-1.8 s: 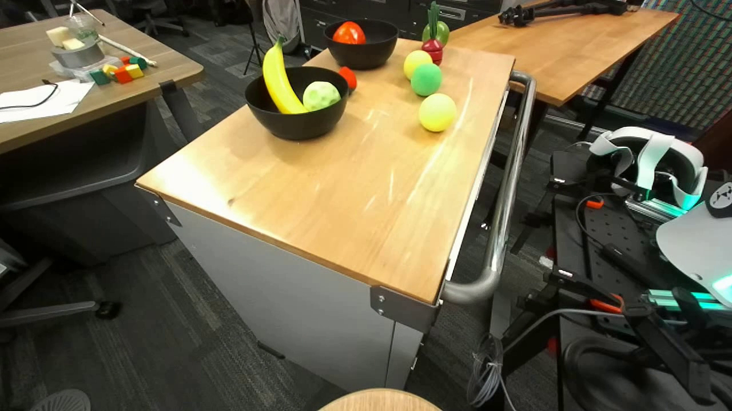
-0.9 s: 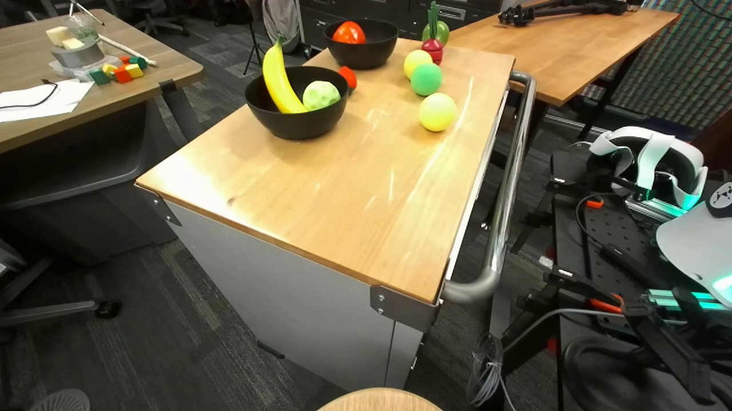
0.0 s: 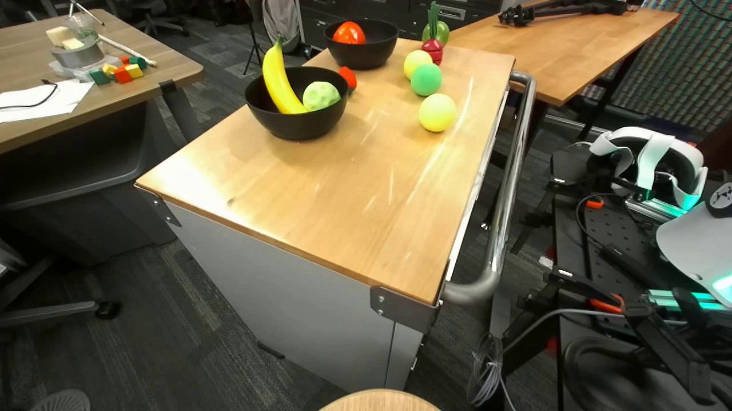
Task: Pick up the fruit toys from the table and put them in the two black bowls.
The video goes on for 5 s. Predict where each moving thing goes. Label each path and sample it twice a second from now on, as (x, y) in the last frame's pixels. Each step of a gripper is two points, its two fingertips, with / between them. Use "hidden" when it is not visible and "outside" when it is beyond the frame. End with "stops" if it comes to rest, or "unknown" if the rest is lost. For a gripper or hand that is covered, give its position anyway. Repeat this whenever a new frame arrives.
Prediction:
red toy strawberry: (347, 80) (347, 80) (347, 80) (347, 80) (347, 80) (351, 80) (350, 27) (361, 7) (375, 39) hidden hidden
gripper: outside outside (388, 35)/(349, 40) (369, 57)/(330, 64) (371, 67)/(333, 75) (361, 85)/(338, 89) (354, 40)/(332, 40) (371, 8)/(350, 7) (375, 21)/(347, 21) outside outside

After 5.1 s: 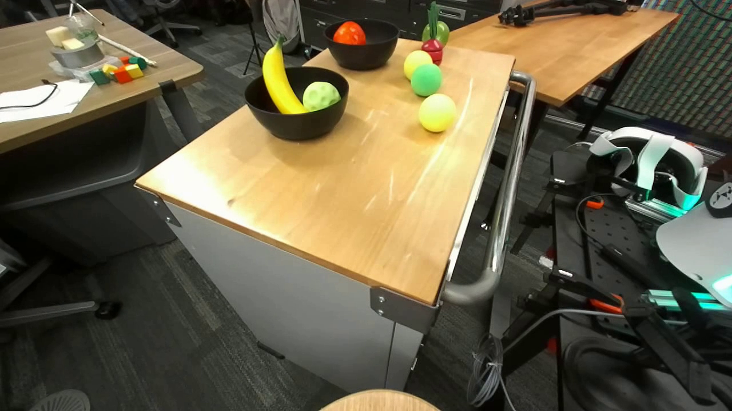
red toy radish with green stem: (432, 46) (432, 46) (424, 39) (412, 28) (400, 17) (383, 19) (365, 22) (368, 30) (372, 38) stops
gripper: outside (462, 13)/(422, 14) (446, 22)/(430, 22) (430, 22)/(428, 22) outside outside outside outside outside (458, 16)/(416, 26) (448, 41)/(408, 49)

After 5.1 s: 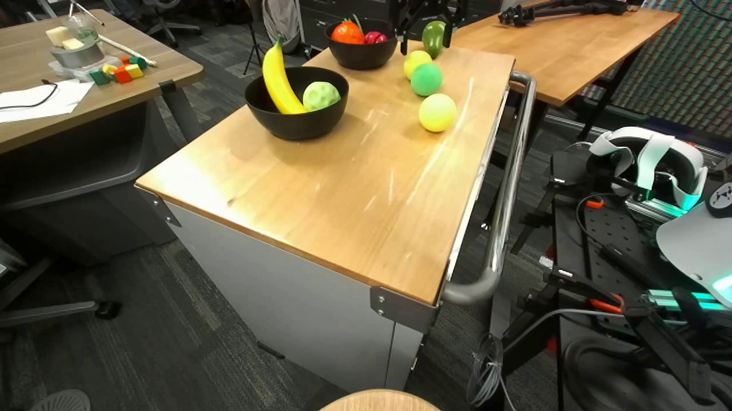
yellow toy lemon: (419, 65) (416, 64) (396, 16) (371, 5) (371, 31) stops
green toy lime: (426, 79) (426, 79) (426, 79) (426, 79) (426, 79) (426, 79) (426, 79) (425, 79) (420, 77) (397, 52) (326, 3)
gripper: (443, 48)/(405, 55) (427, 76)/(402, 81) (399, 32)/(379, 30) (374, 16)/(355, 10) (381, 36)/(350, 29) (392, 28)/(353, 21) (427, 44)/(388, 44) (441, 72)/(405, 75) (438, 88)/(418, 92) (413, 62)/(396, 63) outside

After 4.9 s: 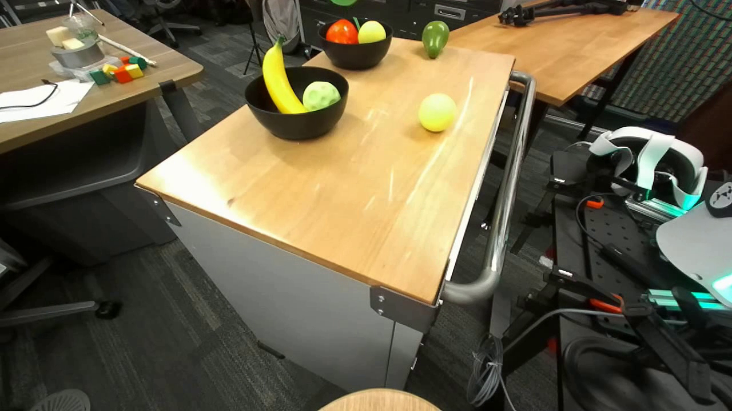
green toy lime: (343, 1) (285, 10) (301, 58) (302, 81) (302, 101) (293, 103) (286, 104) stops
gripper: outside (305, 24)/(280, 18) (320, 72)/(298, 71) (345, 89)/(306, 91) (394, 67)/(357, 75) (444, 55)/(413, 68) (447, 85)/(417, 103) (438, 111)/(415, 126) (420, 83)/(416, 85) (427, 36)/(406, 43) (438, 52)/(399, 69)

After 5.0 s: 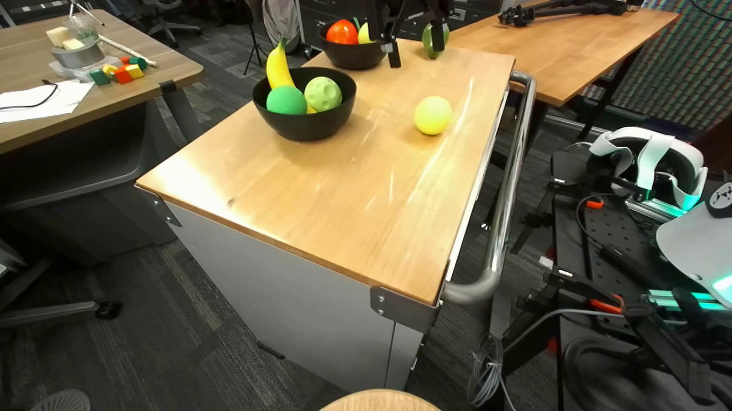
yellow toy lemon: (433, 115) (433, 115) (433, 115) (431, 109) (398, 25) (367, 15) (336, 5) (343, 10) (349, 16) (355, 21) (355, 21)
gripper: (438, 52)/(399, 69) (444, 85)/(408, 104) (451, 111)/(417, 132) (442, 125)/(422, 138) (399, 54)/(384, 56) outside (338, 26)/(326, 24) (347, 20)/(336, 19) (353, 28)/(341, 28) (369, 23)/(337, 23) outside

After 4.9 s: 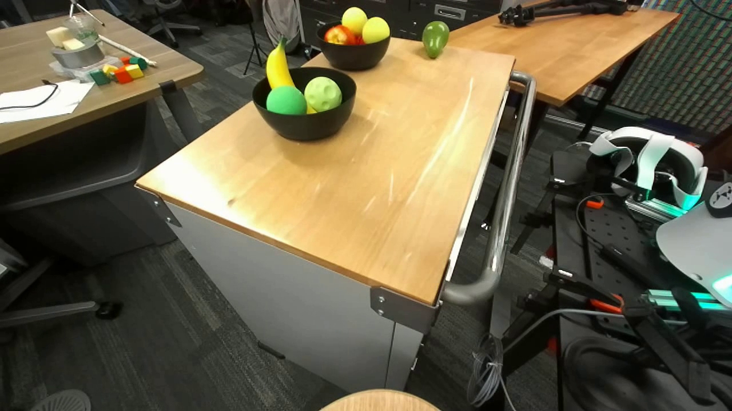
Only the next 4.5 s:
dark green toy avocado: (436, 39) (436, 39) (436, 39) (436, 39) (436, 39) (437, 38) (432, 16) hidden hidden (289, 38)
gripper: outside outside outside (459, 13)/(423, 6) (458, 24)/(424, 19) (450, 35)/(425, 34) (446, 23)/(421, 22) outside outside (299, 28)/(256, 7)

